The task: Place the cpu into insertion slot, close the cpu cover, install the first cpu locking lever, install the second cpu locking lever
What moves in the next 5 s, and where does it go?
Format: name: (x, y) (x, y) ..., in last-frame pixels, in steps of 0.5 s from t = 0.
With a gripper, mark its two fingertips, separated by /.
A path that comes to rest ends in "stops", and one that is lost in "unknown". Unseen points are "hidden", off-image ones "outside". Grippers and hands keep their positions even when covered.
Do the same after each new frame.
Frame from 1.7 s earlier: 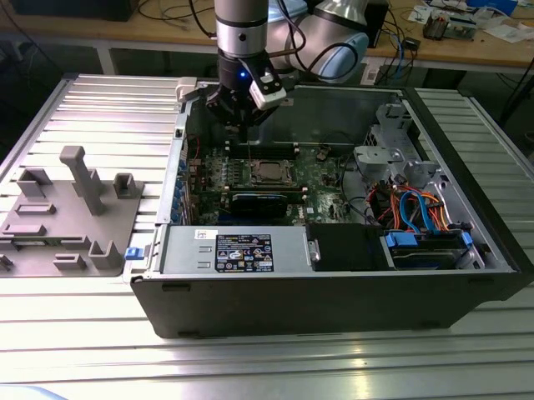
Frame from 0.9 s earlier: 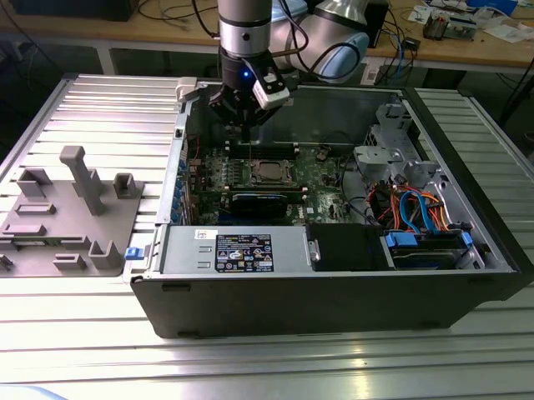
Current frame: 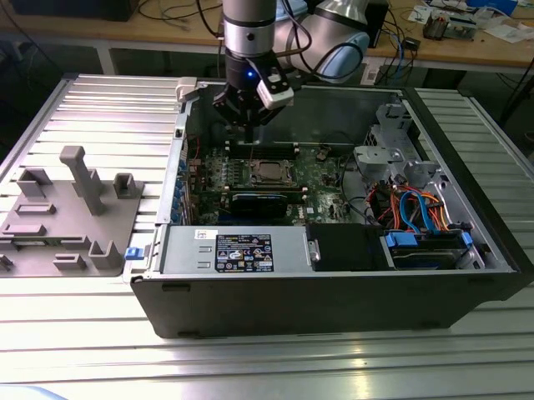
thin metal CPU locking lever: (252, 151) (261, 152) (266, 152) stops
black robot gripper: (247, 143)/(251, 143) (248, 143)/(252, 143) (248, 143)/(252, 143) (249, 144)/(254, 144) (251, 145)/(255, 145) (253, 146)/(257, 146) (256, 148)/(260, 148) (263, 150)/(267, 150) (267, 151)/(271, 151) stops

